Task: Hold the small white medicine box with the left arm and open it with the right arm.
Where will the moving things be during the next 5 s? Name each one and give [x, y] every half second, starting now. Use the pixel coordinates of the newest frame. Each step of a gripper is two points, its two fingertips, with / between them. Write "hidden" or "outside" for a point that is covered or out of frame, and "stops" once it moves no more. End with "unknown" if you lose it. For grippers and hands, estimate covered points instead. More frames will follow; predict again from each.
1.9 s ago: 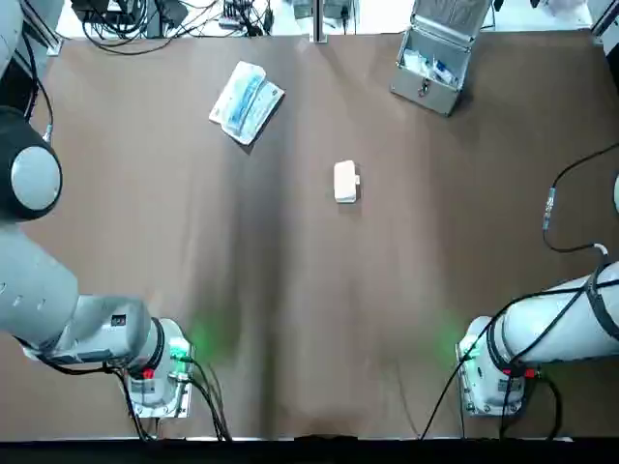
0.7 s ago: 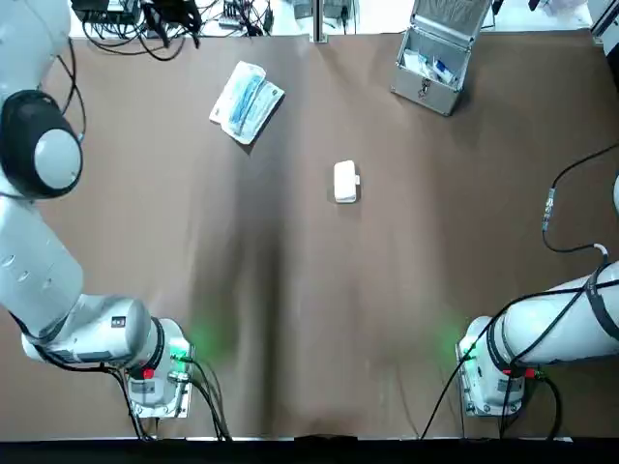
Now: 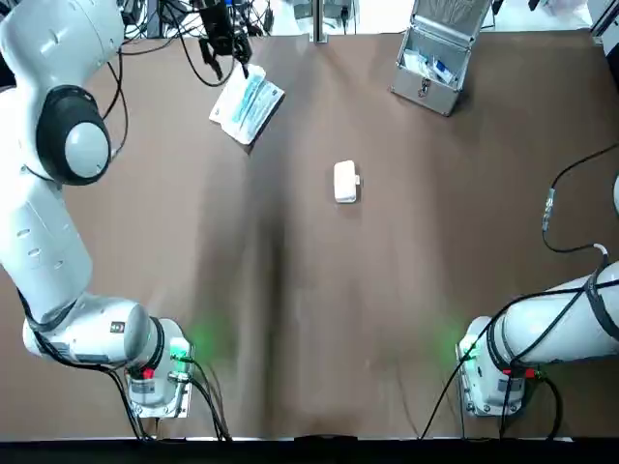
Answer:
left gripper: [221, 79]/[247, 77] [250, 91]/[273, 82] [263, 88]/[279, 85] [271, 96]/[282, 91] [279, 103]/[285, 98] [288, 115]/[296, 99] [297, 130]/[308, 107] [310, 142]/[320, 114] [319, 154]/[329, 126] [327, 171]/[336, 142] [331, 182]/[340, 153]
right gripper: [495, 14]/[532, 10] [495, 14]/[532, 10] [495, 14]/[532, 10] [494, 14]/[531, 10] [493, 14]/[530, 11] [474, 25]/[509, 22] [443, 44]/[473, 42] [413, 71]/[439, 75] [406, 92]/[431, 95] [393, 109]/[418, 111] [388, 128]/[410, 131]

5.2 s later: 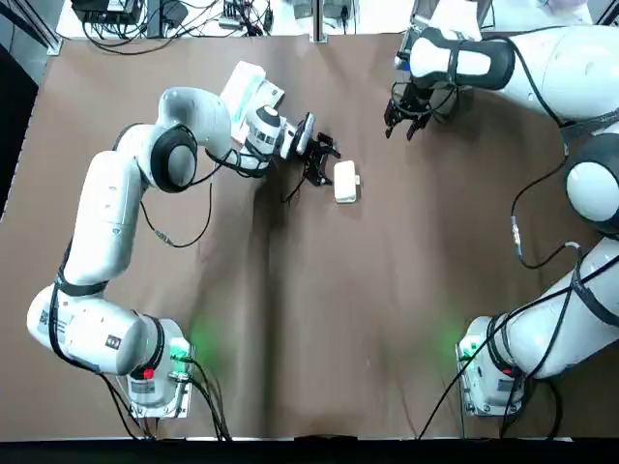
right gripper: [388, 137]/[408, 140] [382, 159]/[393, 162] [377, 173]/[380, 176] [370, 187]/[372, 191] [361, 188]/[364, 193] [356, 187]/[359, 193] [354, 186]/[357, 191] [352, 184]/[355, 190] [350, 182]/[352, 187] [346, 179]/[349, 184] [341, 179]/[343, 184]

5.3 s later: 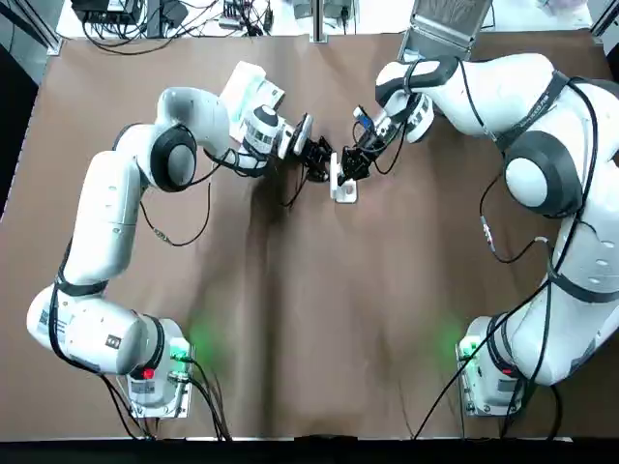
left gripper: [333, 180]/[337, 161] [331, 181]/[336, 160] [329, 183]/[336, 158] [319, 174]/[329, 146] [291, 137]/[302, 109] [264, 102]/[274, 73] [234, 60]/[243, 33] [223, 44]/[232, 26] [219, 41]/[224, 33] [214, 50]/[217, 37] [204, 62]/[214, 44]
right gripper: [338, 180]/[339, 185] [337, 179]/[339, 184] [337, 178]/[339, 183] [335, 175]/[338, 180] [330, 181]/[332, 186] [325, 185]/[328, 190] [323, 187]/[325, 192] [321, 187]/[324, 192] [321, 185]/[324, 190] [321, 183]/[324, 188] [328, 172]/[331, 177]

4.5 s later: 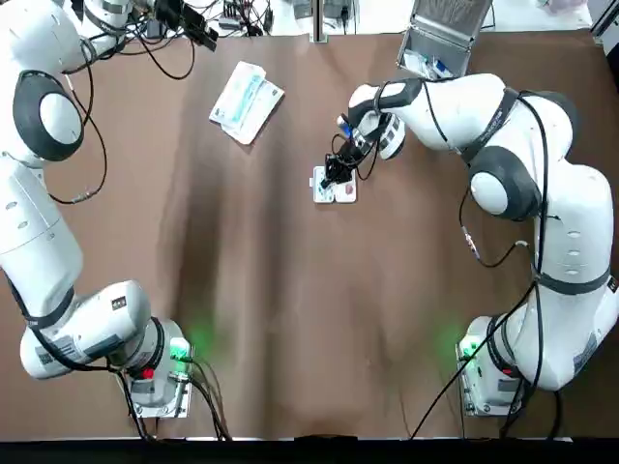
left gripper: [214, 50]/[217, 38] [203, 62]/[213, 45] [189, 65]/[207, 46] [172, 67]/[198, 60] [152, 59]/[184, 57] [142, 50]/[178, 50] [128, 38]/[167, 36] [114, 27]/[153, 24] [99, 16]/[135, 14] [85, 9]/[122, 7] [82, 6]/[118, 4]
right gripper: [321, 183]/[324, 188] [329, 170]/[332, 175] [349, 146]/[353, 150] [387, 111]/[391, 115] [416, 78]/[427, 80] [436, 51]/[463, 50] [465, 28]/[497, 27] [497, 12]/[532, 11] [524, 8]/[560, 8] [544, 3]/[580, 2] [545, 5]/[584, 5]

